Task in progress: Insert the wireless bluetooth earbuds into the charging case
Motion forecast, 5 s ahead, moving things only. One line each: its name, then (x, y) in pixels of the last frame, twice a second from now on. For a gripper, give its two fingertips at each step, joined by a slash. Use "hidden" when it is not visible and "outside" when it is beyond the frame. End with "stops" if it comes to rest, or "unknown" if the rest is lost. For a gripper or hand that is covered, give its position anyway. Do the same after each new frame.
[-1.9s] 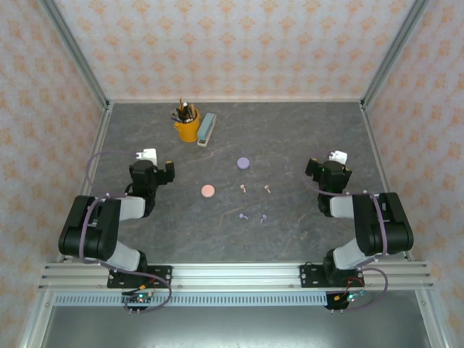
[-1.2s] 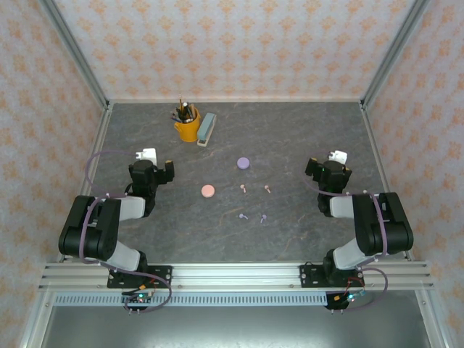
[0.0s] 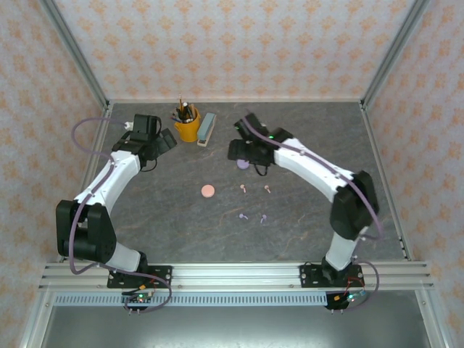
pink round charging case: (208, 191) (208, 191) (208, 191) (208, 191) (209, 191) (218, 193) (224, 194) stops
robot's left gripper: (145, 153)/(167, 140) (132, 151)/(153, 135) (132, 152)/(152, 136) (132, 153)/(152, 136) (133, 153)/(153, 137) (138, 153)/(158, 137) (153, 159)/(174, 144) (151, 166)/(171, 150) stops
robot's right gripper: (236, 154)/(258, 157) (202, 176)/(224, 173) (199, 184)/(220, 181) (199, 191)/(218, 187) (201, 192)/(216, 190) (212, 194)/(226, 192) (219, 194)/(235, 193) stops

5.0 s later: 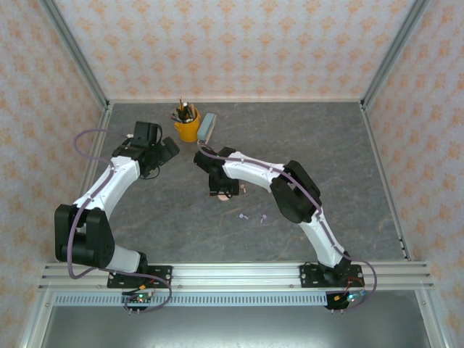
pink round charging case: (224, 194) (226, 191) (230, 184) (236, 175) (236, 170) (232, 169) (227, 168) stops
robot's left gripper: (151, 166)/(172, 150) (153, 168)/(173, 153) (157, 173)/(176, 157) (173, 178)/(188, 164) (193, 178)/(208, 171) (202, 181)/(217, 176) (207, 181)/(221, 178) (209, 179)/(223, 175) (212, 175)/(224, 172) (217, 169)/(226, 166) (221, 169)/(227, 167)
robot's right gripper: (219, 193)/(232, 193) (221, 191)/(234, 191) (225, 183)/(238, 184) (231, 173)/(244, 176) (232, 167)/(244, 171) (227, 166)/(238, 171) (223, 166)/(234, 172) (221, 165)/(232, 172) stops

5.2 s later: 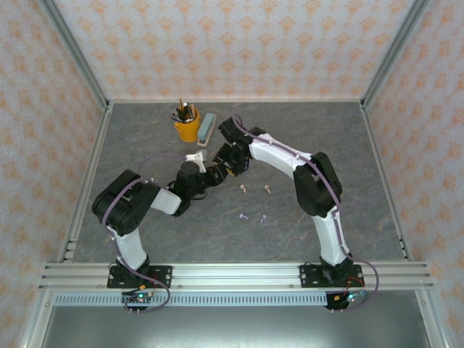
pink round charging case: (225, 167) (224, 168) (227, 168) (232, 167) (237, 166) stops
robot's left gripper: (221, 169)/(227, 167) (222, 170)/(225, 168) (235, 166)/(238, 166) (238, 169)/(241, 170) (238, 166)/(241, 167) (238, 168)/(240, 168) (238, 168)/(240, 168) (238, 165)/(240, 166) stops
robot's right gripper: (218, 164)/(229, 171) (222, 160)/(236, 170) (254, 156)/(268, 167) (245, 160)/(257, 168) (245, 163)/(255, 171) (249, 167)/(259, 175) (252, 160)/(261, 169) (244, 157)/(252, 173) (237, 152)/(244, 169) (233, 154)/(239, 167) (234, 155)/(238, 166)

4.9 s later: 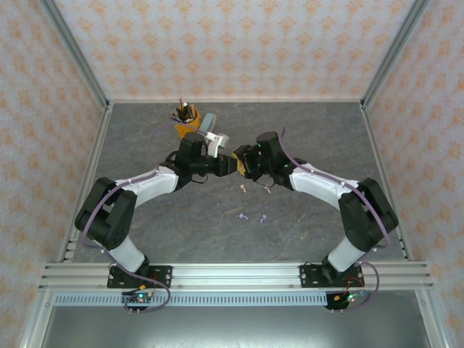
robot's right gripper: (234, 155)/(238, 166) (234, 155)/(238, 165) (235, 155)/(239, 165) (235, 154)/(239, 165) (266, 136)/(274, 150) (251, 154)/(263, 160) (243, 162)/(254, 168) (244, 161)/(254, 167) (253, 159)/(263, 167) (253, 159)/(258, 165) (251, 162)/(255, 165)

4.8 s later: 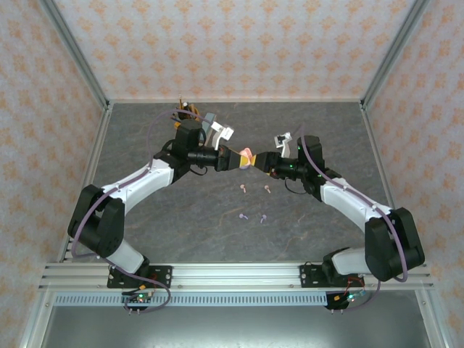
pink round charging case: (246, 157) (247, 159) (248, 160) (249, 161) (249, 161) (252, 156) (254, 151) (252, 156) (246, 162) stops
robot's left gripper: (245, 159)/(247, 160) (247, 162)/(248, 163) (248, 162)/(249, 163) (249, 163)/(251, 165) (249, 163)/(251, 164) (248, 162)/(254, 166) (234, 128)/(246, 136) (234, 145)/(242, 149) (236, 152)/(242, 154) (241, 159)/(246, 161) (243, 164)/(246, 165)
robot's right gripper: (251, 162)/(255, 165) (253, 160)/(258, 163) (253, 160)/(257, 162) (253, 162)/(255, 164) (254, 163)/(254, 163) (258, 161)/(258, 161) (262, 152)/(262, 152) (260, 156)/(260, 156) (252, 162)/(252, 162) stops

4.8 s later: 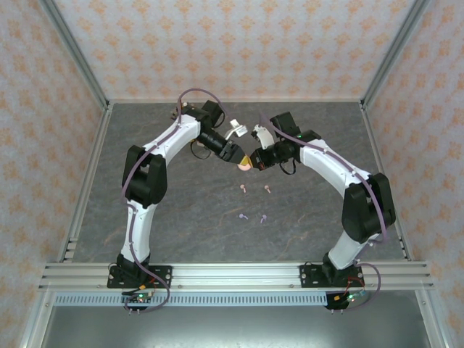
pink round charging case: (245, 162) (245, 162) (245, 162) (244, 162) (244, 162) (243, 162) (234, 154) (229, 151) stops
robot's left gripper: (243, 163)/(247, 164) (243, 165)/(246, 166) (244, 165)/(246, 166) (244, 166)/(246, 166) (245, 167)/(246, 167) (244, 167)/(245, 167) (233, 156)/(236, 158) (229, 154)/(233, 156) (217, 154)/(221, 156) (230, 154)/(234, 157) (233, 158)/(236, 162)
robot's right gripper: (251, 163)/(251, 163) (251, 163)/(251, 163) (251, 163)/(251, 163) (251, 163)/(251, 162) (251, 161)/(251, 161) (251, 161)/(259, 158) (268, 166)/(282, 167) (272, 177)/(287, 182) (276, 177)/(291, 182) (273, 180)/(287, 185) (258, 185)/(272, 187)

